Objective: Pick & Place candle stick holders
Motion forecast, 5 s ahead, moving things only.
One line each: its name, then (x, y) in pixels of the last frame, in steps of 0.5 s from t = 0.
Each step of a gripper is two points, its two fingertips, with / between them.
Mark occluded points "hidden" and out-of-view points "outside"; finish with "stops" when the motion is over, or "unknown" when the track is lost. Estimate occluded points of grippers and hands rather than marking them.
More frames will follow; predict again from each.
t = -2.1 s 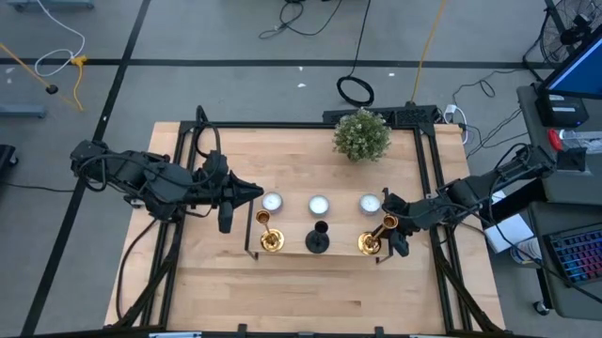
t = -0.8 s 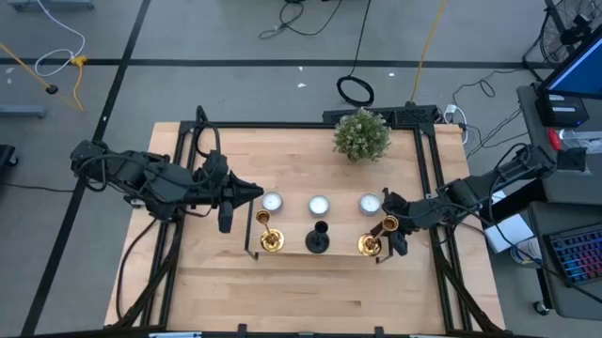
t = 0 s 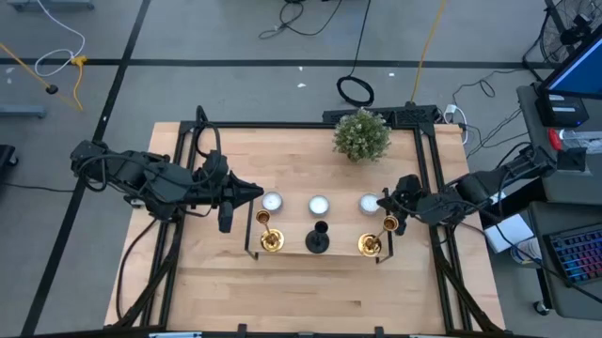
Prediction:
robot's left gripper: (264, 190)/(265, 192) (264, 190)/(265, 192) (266, 186)/(266, 188) (266, 188)/(266, 190) (265, 189)/(266, 190) (265, 188)/(266, 190) (265, 188)/(266, 190) (265, 188)/(266, 190) (265, 188)/(266, 190) (272, 174)/(272, 176) (287, 150)/(287, 151)
robot's right gripper: (377, 202)/(377, 202) (387, 194)/(387, 194) (387, 192)/(387, 192) (390, 221)/(390, 221) (399, 243)/(399, 243) (396, 273)/(396, 273) (381, 262)/(381, 262) (378, 264)/(378, 264) (376, 262)/(376, 262) (376, 267)/(376, 267) (389, 274)/(389, 274)

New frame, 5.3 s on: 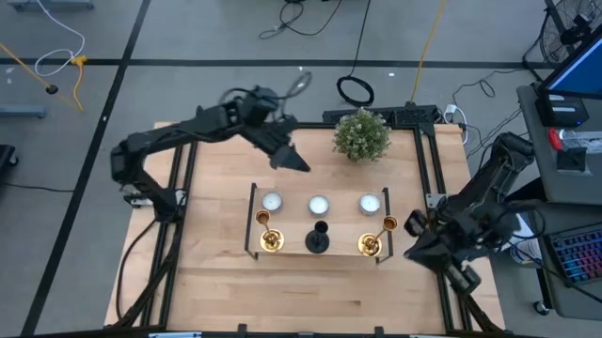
robot's left gripper: (307, 168)/(307, 169) (319, 185)/(319, 186) (312, 201)/(312, 201) (319, 207)/(319, 208) (319, 217)/(319, 217) (319, 229)/(319, 229) stops
robot's right gripper: (404, 256)/(404, 256) (424, 209)/(424, 209) (415, 171)/(415, 171) (410, 171)/(410, 171) stops

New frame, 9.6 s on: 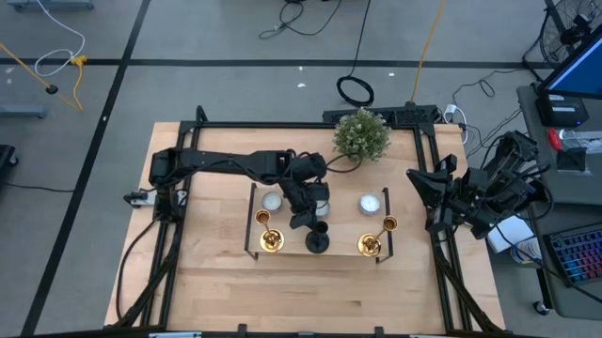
robot's left gripper: (317, 231)/(317, 231) (318, 227)/(318, 227) (317, 231)/(317, 231) (317, 234)/(317, 234) (320, 228)/(320, 228) (322, 232)/(322, 232) (321, 232)/(321, 232) (320, 232)/(320, 232) (321, 231)/(321, 231) (320, 232)/(320, 232) (323, 219)/(323, 219)

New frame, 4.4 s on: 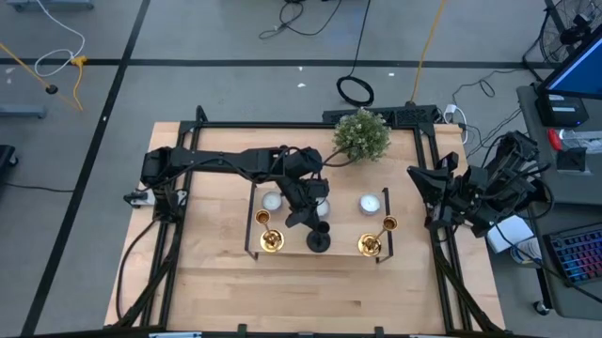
robot's left gripper: (320, 232)/(320, 232) (322, 224)/(322, 224) (321, 214)/(321, 214) (322, 213)/(322, 213) (317, 216)/(317, 216) (320, 221)/(320, 221) (320, 220)/(320, 220) (320, 220)/(320, 220) (317, 218)/(317, 218) stops

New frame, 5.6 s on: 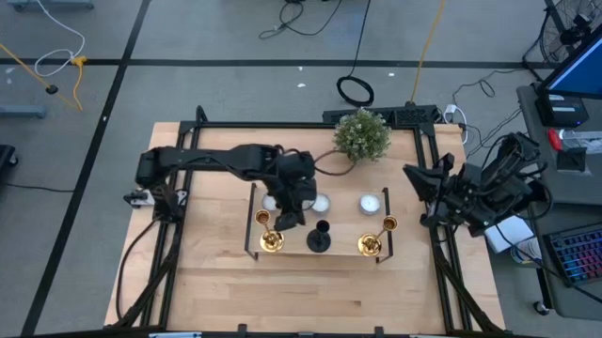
robot's left gripper: (304, 223)/(304, 223) (295, 168)/(295, 168) (281, 172)/(281, 172) (280, 192)/(280, 192) (263, 175)/(263, 175) (258, 161)/(258, 161) (251, 158)/(251, 158) stops
robot's right gripper: (404, 167)/(404, 167) (406, 166)/(406, 166) (417, 182)/(417, 182) (412, 191)/(412, 191) (421, 184)/(421, 184) (418, 182)/(418, 182) (424, 180)/(424, 180) (409, 206)/(409, 206) (402, 214)/(402, 214) (401, 214)/(401, 214) (393, 212)/(393, 212)

